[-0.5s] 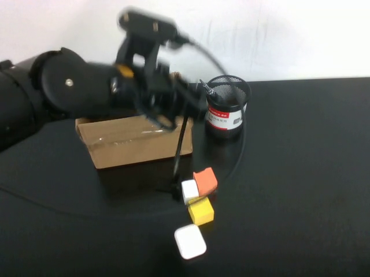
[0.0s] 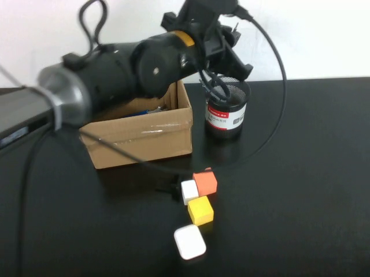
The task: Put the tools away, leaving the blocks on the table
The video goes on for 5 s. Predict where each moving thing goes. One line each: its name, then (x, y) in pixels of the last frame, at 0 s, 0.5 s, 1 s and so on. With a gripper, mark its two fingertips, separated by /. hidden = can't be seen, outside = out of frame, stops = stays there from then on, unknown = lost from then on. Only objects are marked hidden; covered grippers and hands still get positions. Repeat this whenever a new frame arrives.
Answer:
thin black screwdriver: (222, 62) (224, 51) (226, 40) (233, 46) (251, 65) (243, 59) (241, 58) (217, 32) (231, 33) (216, 45) (221, 56)
robot's left gripper: (232, 34)/(235, 36) (234, 26)/(236, 27) (274, 30)/(275, 33) (245, 13)/(247, 14) (265, 37)/(267, 39) (262, 27)/(264, 29) (266, 30)/(268, 32) outside (227, 1)/(229, 2) (221, 10)/(224, 10) (225, 23)/(227, 24)

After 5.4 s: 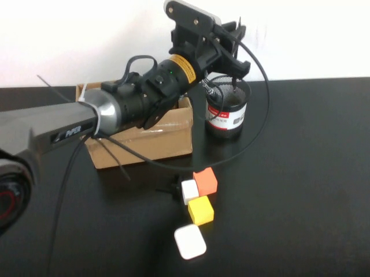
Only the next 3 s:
thin black screwdriver: (236, 58) (225, 95) stops
robot's left gripper: (238, 28)/(244, 31) (234, 12)/(245, 17) outside (208, 70)/(208, 71) (184, 64)/(184, 64) (15, 36)/(15, 36) outside

